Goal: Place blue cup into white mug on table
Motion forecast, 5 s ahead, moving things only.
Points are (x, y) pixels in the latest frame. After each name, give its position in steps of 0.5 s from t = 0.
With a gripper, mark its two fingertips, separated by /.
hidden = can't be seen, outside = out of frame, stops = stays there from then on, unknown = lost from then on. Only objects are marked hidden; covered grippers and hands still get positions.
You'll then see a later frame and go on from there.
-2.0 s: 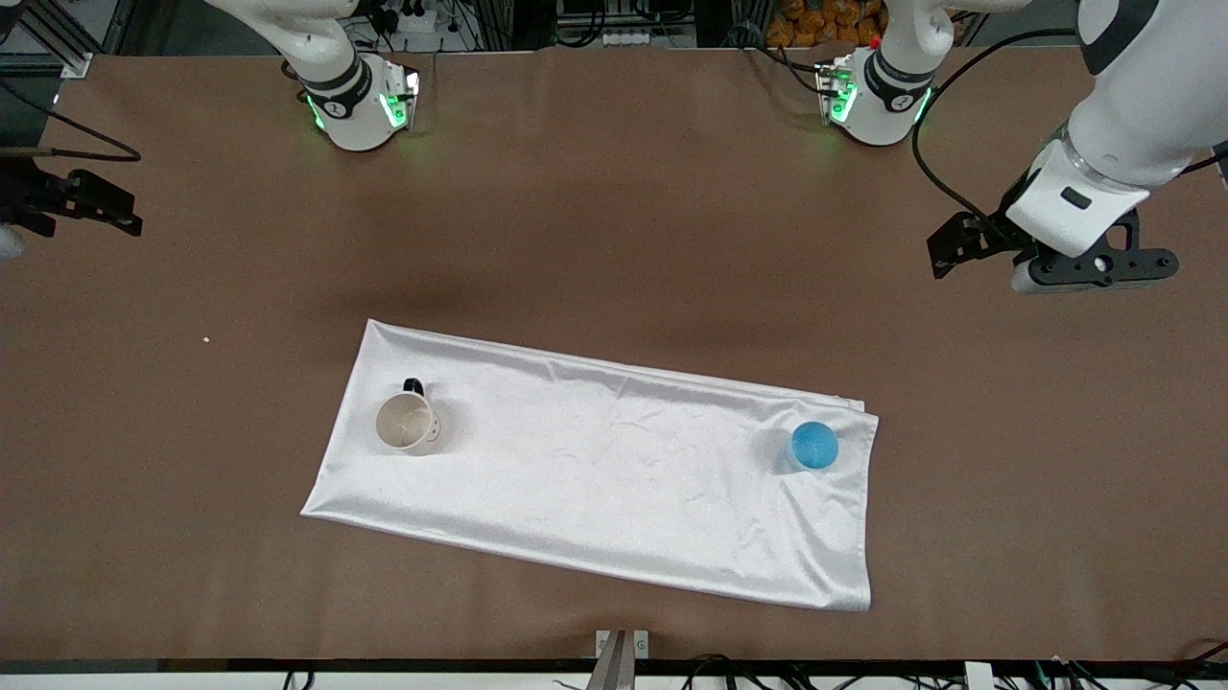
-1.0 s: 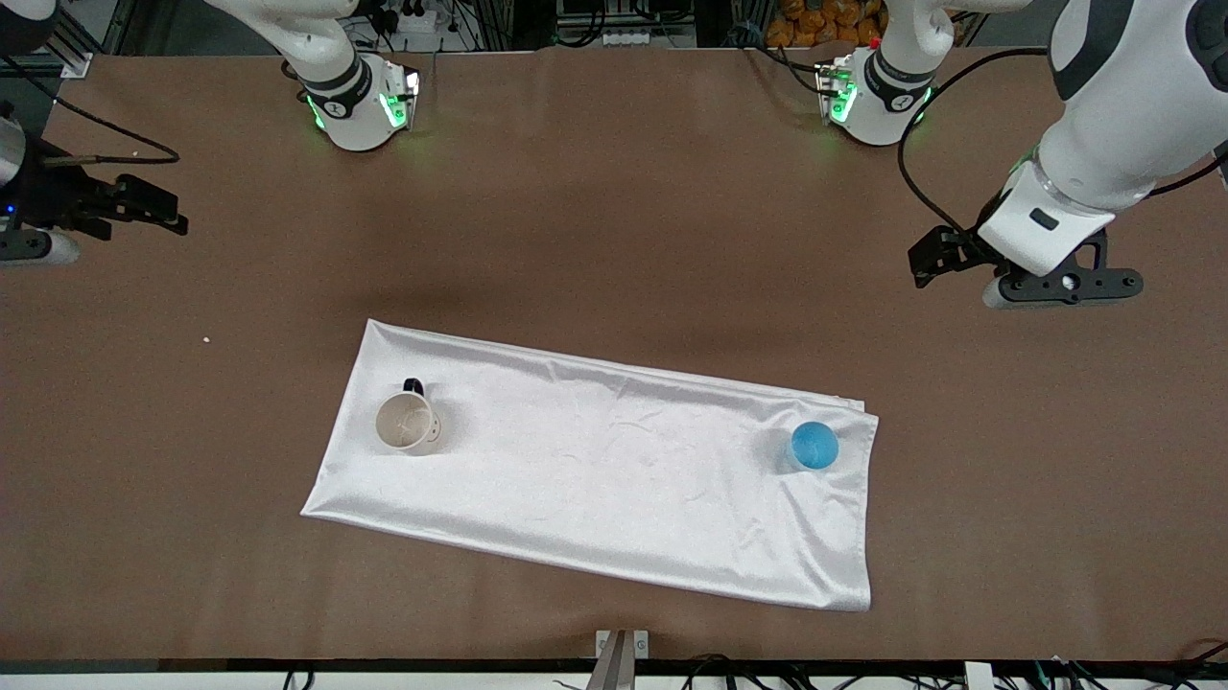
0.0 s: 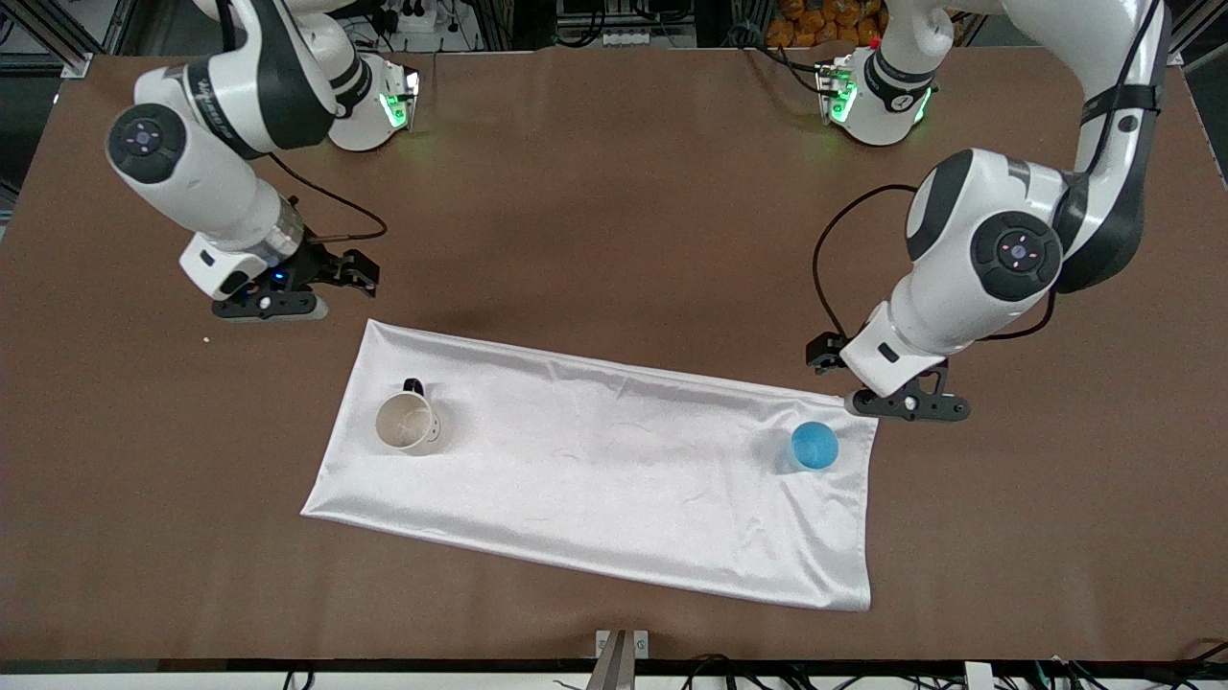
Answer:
white mug: (407, 420) (407, 423) (407, 426) (407, 429) (416, 432) (422, 434) (422, 435) (426, 439) (432, 448) (431, 454) (440, 444)
robot's left gripper: (819, 370)/(884, 375) (773, 401)/(832, 409) (757, 410)/(812, 420) (756, 416)/(810, 427) (756, 418)/(810, 431) (752, 423)/(805, 436) (759, 426)/(800, 443) (780, 438)/(784, 440) stops
robot's right gripper: (312, 295)/(371, 292) (384, 329)/(438, 327) (401, 358)/(453, 356) (396, 388)/(448, 387) (378, 405)/(429, 405) (379, 413)/(431, 405) (376, 424)/(424, 396) (348, 447)/(394, 413) (378, 452)/(421, 417) (399, 444)/(410, 434) (402, 437)/(412, 432)

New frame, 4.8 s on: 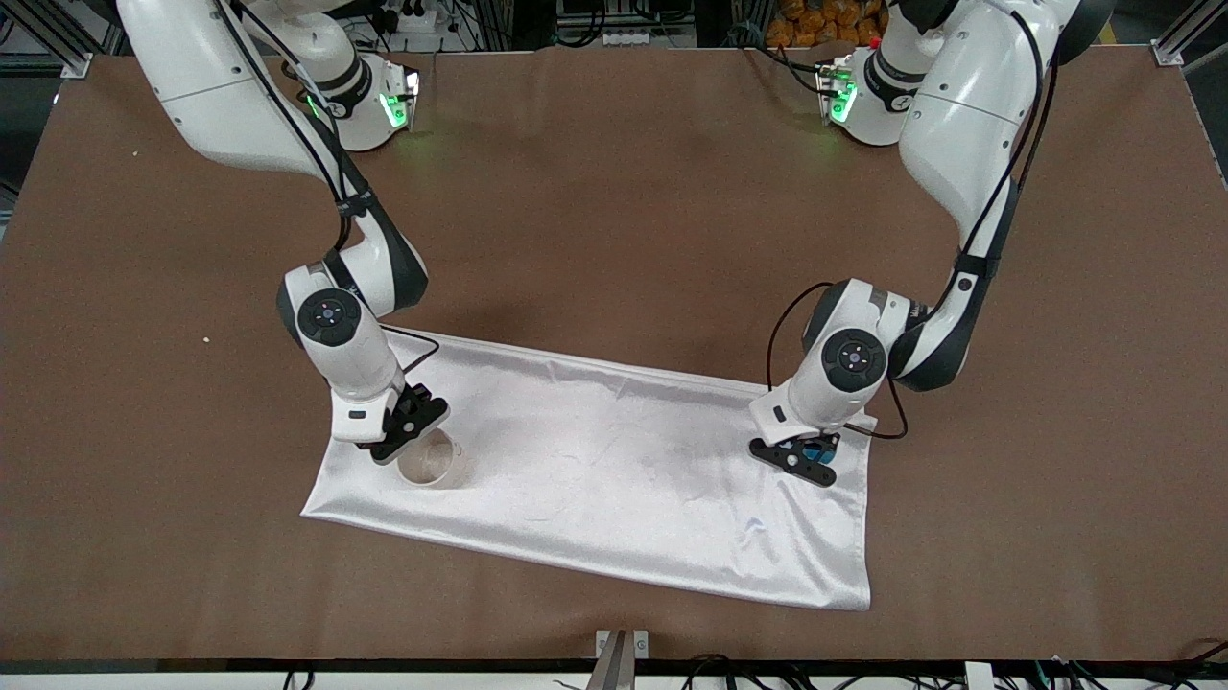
white mug: (430, 456) (455, 423) (487, 383) (541, 314) (570, 270) stops
blue cup: (812, 447) (840, 447) (866, 440) (877, 405) (875, 376) (850, 364) (817, 340) (783, 315) (744, 293) (699, 278) (654, 261)
robot's left gripper: (783, 441)/(786, 442) (801, 449)/(804, 451) (832, 434)/(835, 435) (846, 393)/(850, 394) (835, 365)/(839, 365) (812, 354)/(816, 355) (785, 329)/(789, 330) (760, 311)/(764, 311) (720, 286)/(724, 287) (684, 276)/(688, 276) (625, 257)/(628, 258)
robot's right gripper: (399, 443)/(408, 436) (437, 402)/(448, 401) (475, 349)/(486, 349) (558, 256)/(568, 258) (570, 237)/(579, 239) (577, 242)/(586, 244) (564, 236)/(599, 248) (565, 230)/(613, 247) (517, 284)/(570, 295) (401, 339)/(458, 344) (335, 350)/(396, 352)

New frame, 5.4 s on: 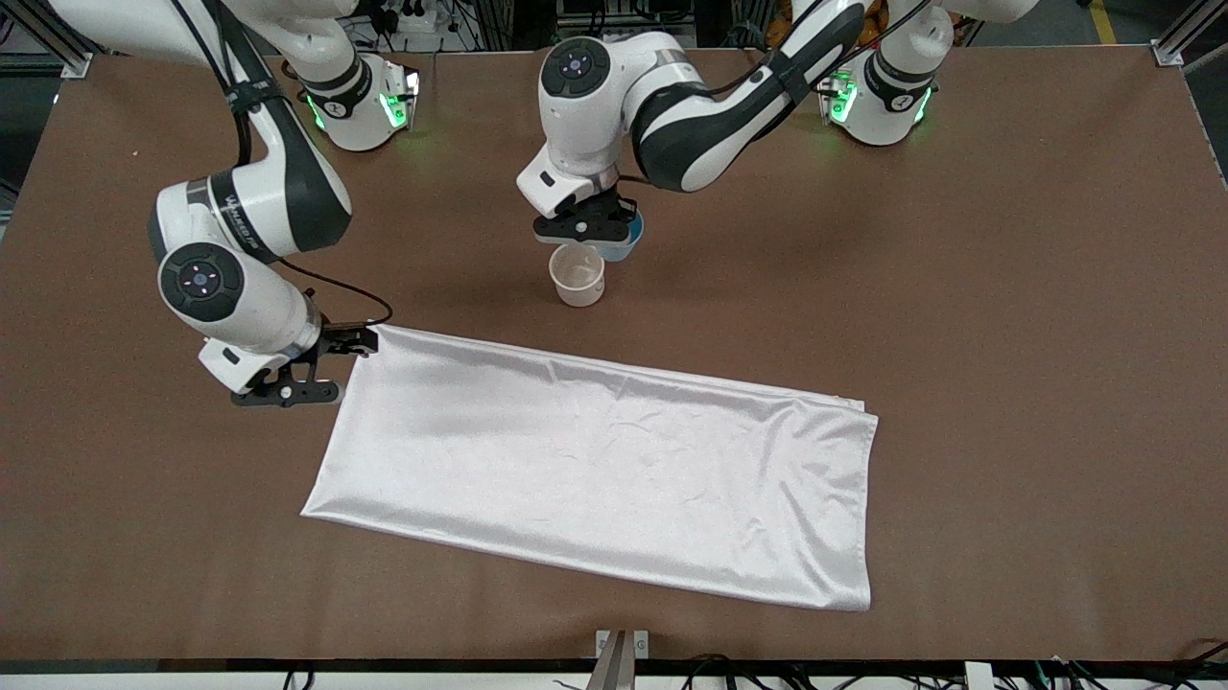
blue cup: (618, 236) (598, 246) (585, 255) (582, 261) stops
robot's left gripper: (591, 235)/(594, 235) (572, 246)/(575, 246) (560, 253)/(563, 253) (562, 258)/(565, 258) (558, 261)/(561, 262) (535, 260)/(575, 264) (548, 252)/(603, 257) (606, 256)/(670, 261) (752, 273)/(826, 270) (880, 287)/(954, 271) (972, 263)/(1048, 254)
robot's right gripper: (301, 354)/(363, 351) (262, 326)/(326, 322) (214, 282)/(283, 282) (168, 258)/(240, 255) (143, 255)/(217, 254) (121, 254)/(197, 254) (120, 256)/(194, 257) (128, 264)/(202, 264) (95, 267)/(171, 266) stops

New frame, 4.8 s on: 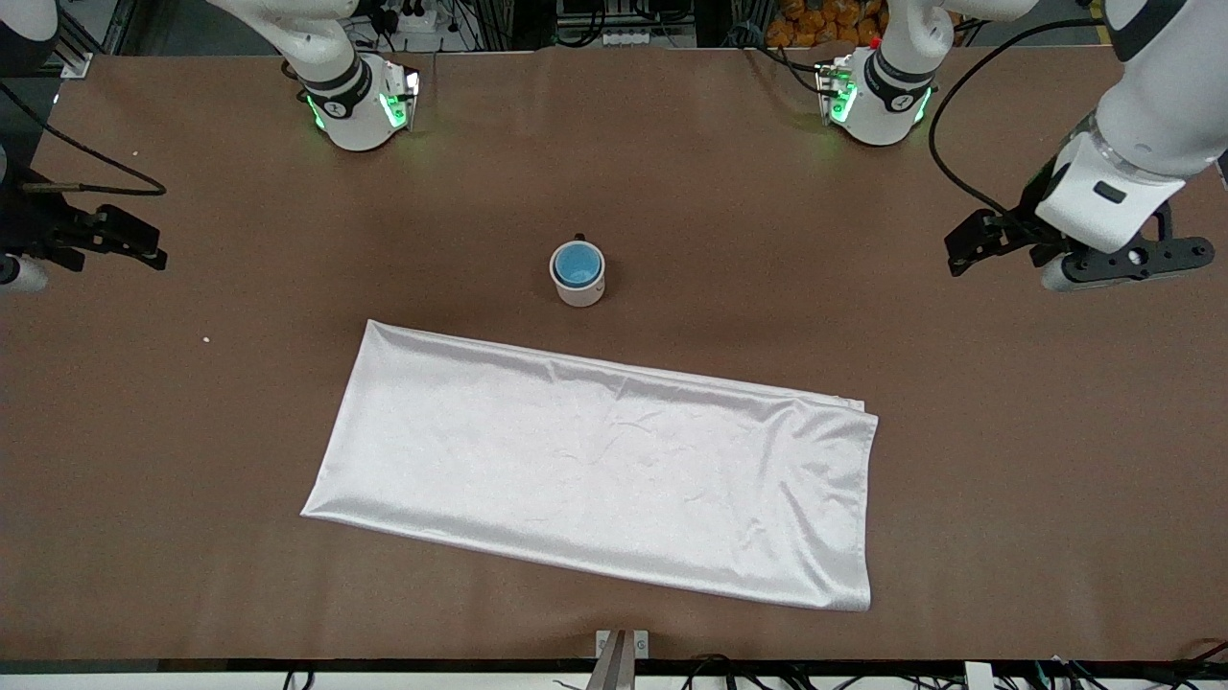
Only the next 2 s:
robot's left gripper: (955, 271)/(1030, 261) (1008, 253)/(1084, 241) (1030, 251)/(1107, 237) (1003, 263)/(1080, 251) (986, 263)/(1064, 252)

